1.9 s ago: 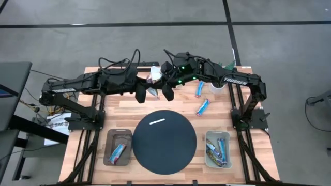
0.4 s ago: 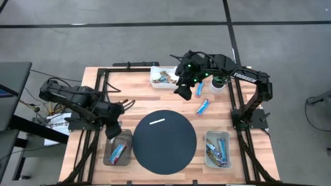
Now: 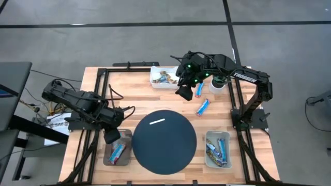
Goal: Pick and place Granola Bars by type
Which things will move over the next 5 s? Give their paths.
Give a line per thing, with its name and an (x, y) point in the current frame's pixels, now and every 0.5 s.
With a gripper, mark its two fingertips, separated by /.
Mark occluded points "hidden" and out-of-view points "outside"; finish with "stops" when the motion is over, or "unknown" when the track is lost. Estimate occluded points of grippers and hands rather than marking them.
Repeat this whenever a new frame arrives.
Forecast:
blue granola bar: (203, 107) (203, 107) (203, 107) (203, 107) (203, 107) (204, 107) (205, 108) (206, 109) (194, 109) (175, 109) (156, 108)
robot's left gripper: (112, 131)/(114, 134) (121, 115)/(124, 120) (128, 101)/(130, 105) (131, 101)/(133, 104) (123, 101)/(125, 104) (124, 103)/(124, 107) (123, 104)/(124, 108) (123, 105)/(124, 109) (123, 105)/(124, 109) (123, 103)/(124, 106) (123, 97)/(125, 100)
robot's right gripper: (176, 93)/(178, 86) (190, 96)/(192, 89) (195, 105)/(199, 99) (196, 106)/(202, 103) (197, 104)/(205, 104) (197, 108)/(204, 110) (199, 109)/(206, 111) (201, 109)/(207, 111) (201, 112)/(206, 114) (192, 112)/(193, 113) (160, 116)/(160, 115)

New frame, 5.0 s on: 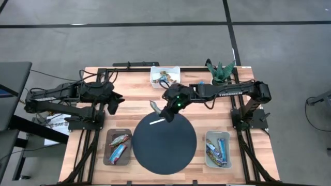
blue granola bar: (156, 108) (154, 107) (152, 105) (151, 101) (149, 97) (148, 97) (148, 97) (134, 108) (115, 123) (110, 133) (120, 144)
robot's left gripper: (123, 97)/(125, 100) (140, 97)/(141, 100) (145, 95)/(146, 100) (145, 93)/(145, 99) (147, 90)/(147, 96) (150, 90)/(150, 94) (150, 91)/(150, 92) (145, 93)/(145, 95) (120, 121)/(120, 121) (114, 129)/(114, 130) (115, 131)/(116, 135)
robot's right gripper: (160, 116)/(160, 115) (156, 114)/(156, 113) (154, 112)/(154, 111) (151, 107)/(151, 106) (150, 103)/(150, 103) (150, 104)/(150, 103) (150, 104)/(150, 103) (150, 103)/(150, 99) (158, 103)/(158, 98) stops

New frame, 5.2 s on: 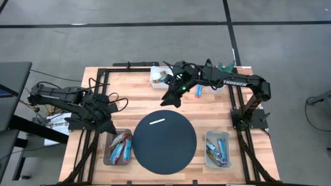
blue granola bar: (200, 88) (200, 88) (200, 88) (200, 88) (200, 88) (193, 86) (176, 80) (165, 79) (159, 82) (153, 84) (152, 84)
robot's left gripper: (115, 130)/(116, 134) (127, 104)/(127, 109) (123, 94)/(123, 100) (121, 93)/(122, 99) (119, 90)/(120, 96) (119, 90)/(120, 95) (121, 89)/(123, 92) (137, 82)/(140, 84) (146, 80)/(148, 82) (150, 77)/(152, 80) (150, 77)/(152, 79)
robot's right gripper: (161, 105)/(162, 99) (188, 83)/(196, 79) (194, 92)/(202, 91) (194, 92)/(202, 92) (195, 93)/(199, 94) (195, 94)/(196, 94) (175, 84)/(175, 84) (160, 91)/(160, 90) (154, 93)/(154, 93) stops

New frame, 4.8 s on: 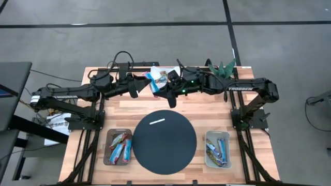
blue granola bar: (152, 84) (152, 84) (152, 85) (153, 86) (146, 96) (132, 116) (118, 132) (118, 144) (123, 148) stops
robot's left gripper: (150, 77)/(152, 79) (151, 78)/(151, 78) (151, 78)/(151, 78) (151, 79)/(152, 80) (150, 85)/(150, 85) (129, 117)/(129, 117) (117, 131)/(118, 132) (115, 135)/(117, 138) (125, 118)/(126, 122) (120, 83)/(121, 86) (115, 72)/(118, 74)
robot's right gripper: (154, 94)/(154, 93) (154, 94)/(154, 94) (153, 94)/(154, 92) (154, 94)/(155, 90) (156, 94)/(158, 88) (172, 94)/(175, 87) (174, 94)/(176, 87) (174, 94)/(177, 87) (181, 100)/(181, 91) (200, 98)/(198, 89) (212, 103)/(209, 94)

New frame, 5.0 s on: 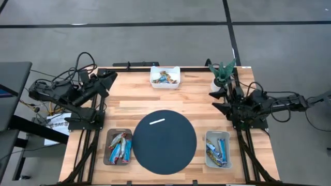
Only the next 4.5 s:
robot's left gripper: (115, 72)/(118, 74) (113, 69)/(116, 72) (113, 69)/(116, 72) (117, 74)/(119, 77) (127, 100)/(125, 107) (123, 120)/(118, 127) (126, 127)/(122, 134) stops
robot's right gripper: (212, 103)/(209, 94) (212, 111)/(209, 101) (205, 117)/(204, 108) stops

